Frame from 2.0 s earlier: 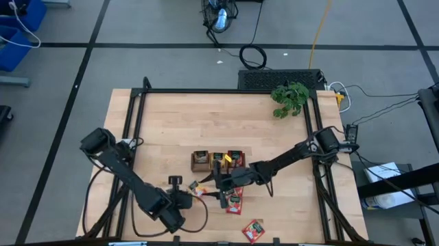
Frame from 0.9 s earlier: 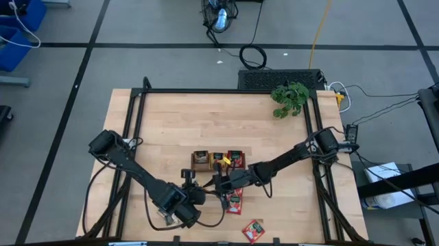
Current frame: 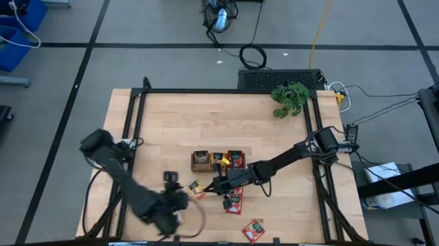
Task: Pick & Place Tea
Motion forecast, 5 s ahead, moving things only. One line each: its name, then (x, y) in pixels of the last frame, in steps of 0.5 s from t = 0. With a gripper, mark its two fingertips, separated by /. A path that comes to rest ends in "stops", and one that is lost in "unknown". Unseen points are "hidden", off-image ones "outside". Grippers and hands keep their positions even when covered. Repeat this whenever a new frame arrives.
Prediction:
yellow tea bag: (201, 190) (202, 191) (209, 178) (215, 165) (215, 150) (212, 153) (212, 158) (215, 159) stops
robot's left gripper: (183, 185)/(182, 193) (165, 171)/(165, 175) (167, 165)/(167, 166) (172, 165)/(172, 165) stops
robot's right gripper: (203, 191)/(203, 191) (205, 192)/(205, 192) (207, 194)/(207, 194) (215, 169)/(215, 169) (218, 136)/(218, 136) (212, 152)/(212, 152) (217, 156)/(217, 156) (219, 156)/(219, 156) (217, 158)/(217, 158) stops

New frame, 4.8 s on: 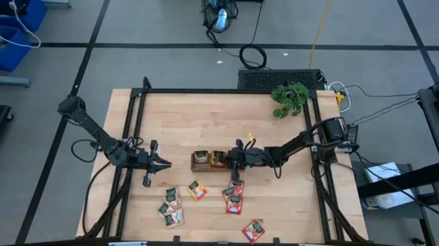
robot's left gripper: (172, 165)/(172, 166) (172, 165)/(172, 166) (172, 169)/(172, 170) (168, 184)/(167, 186) (157, 222)/(156, 224) (169, 220)/(168, 226) (163, 221)/(161, 232) (162, 218)/(163, 227) (163, 215)/(167, 221) stops
robot's right gripper: (218, 160)/(219, 159) (217, 158)/(218, 152) (223, 174)/(223, 172) (207, 201)/(207, 201) (199, 207)/(199, 207) (194, 215)/(194, 215) (180, 218)/(180, 218) stops

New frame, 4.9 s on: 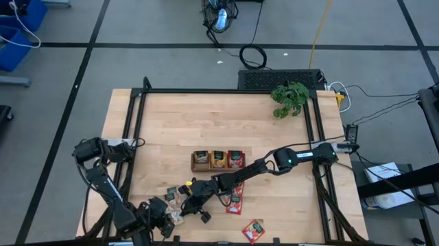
beige tea bag: (174, 218) (174, 218) (174, 217) hidden hidden hidden hidden (211, 182) (211, 180) stops
robot's left gripper: (165, 215)/(170, 219) (163, 221)/(169, 224) (167, 219)/(172, 223) (169, 224)/(169, 224) (160, 217)/(160, 217) (163, 191)/(163, 191) (189, 175)/(189, 176) (205, 177)/(205, 177) stops
robot's right gripper: (180, 216)/(180, 216) (181, 216)/(181, 216) (181, 216)/(181, 216) (181, 217)/(181, 217) (185, 214)/(183, 211) (198, 189)/(196, 186) (221, 174)/(221, 174) (221, 177)/(220, 165) (212, 183)/(210, 171) (211, 179)/(211, 173) (211, 177)/(211, 177)

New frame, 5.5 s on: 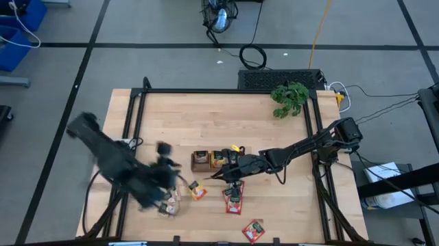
beige tea bag: (209, 178) (209, 179) (209, 179) (204, 167) (201, 162) (199, 160) (200, 159) (201, 158) stops
robot's left gripper: (183, 164)/(182, 169) (167, 165)/(165, 171) (173, 157)/(171, 162) (173, 158)/(171, 163) (172, 168)/(170, 172) (172, 167)/(170, 172) (172, 168)/(170, 172) (172, 168)/(170, 172) (172, 168)/(170, 172) (174, 168)/(172, 172) (172, 171)/(170, 176)
robot's right gripper: (211, 177)/(211, 177) (211, 179)/(211, 179) (211, 177)/(211, 177) (208, 163)/(208, 163) (199, 154)/(199, 154) (199, 158)/(199, 158) (199, 158)/(199, 158) (202, 158)/(202, 158) (202, 160)/(202, 157) (202, 159)/(203, 152) (229, 178)/(229, 178)

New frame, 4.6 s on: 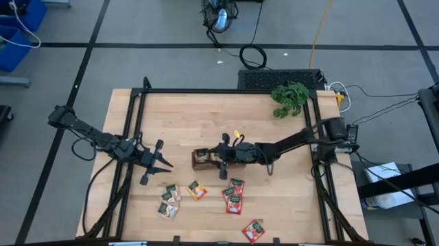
robot's left gripper: (174, 168)/(172, 172) (172, 172)/(170, 176) (176, 170)/(174, 175) (197, 179)/(196, 184) (212, 215)/(210, 220) (226, 214)/(224, 218) (230, 210)/(228, 214) (228, 207)/(226, 211) (228, 206)/(227, 210) (226, 204)/(224, 208) (221, 204)/(219, 208)
robot's right gripper: (204, 160)/(205, 153) (238, 180)/(238, 179) (256, 178)/(256, 178) (256, 193)/(256, 193) (244, 209)/(244, 208) (242, 197)/(243, 190) (241, 202)/(242, 195) (240, 204)/(241, 197) (241, 203)/(242, 198) (241, 200)/(241, 200) (240, 199)/(240, 199)

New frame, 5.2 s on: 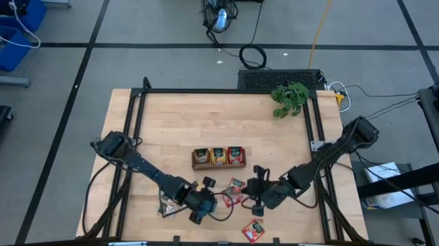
red tea bag: (235, 195) (236, 174) (237, 156) stops
robot's left gripper: (216, 201)/(215, 205) (196, 205)/(194, 209) (181, 193)/(180, 198) (181, 194)/(180, 199) (182, 194)/(180, 199) (181, 195)/(180, 199) (181, 195)/(180, 199) (183, 196)/(182, 201) (188, 180)/(189, 184) (189, 189)/(189, 192) (189, 182)/(191, 193)
robot's right gripper: (240, 191)/(240, 191) (242, 164)/(242, 164) (240, 150)/(240, 150) (240, 150)/(240, 150) (239, 154)/(239, 154) (237, 155)/(237, 154) (237, 154)/(239, 147) (230, 183)/(230, 175) (204, 197)/(204, 196) (198, 196)/(198, 196) (197, 199)/(197, 199)

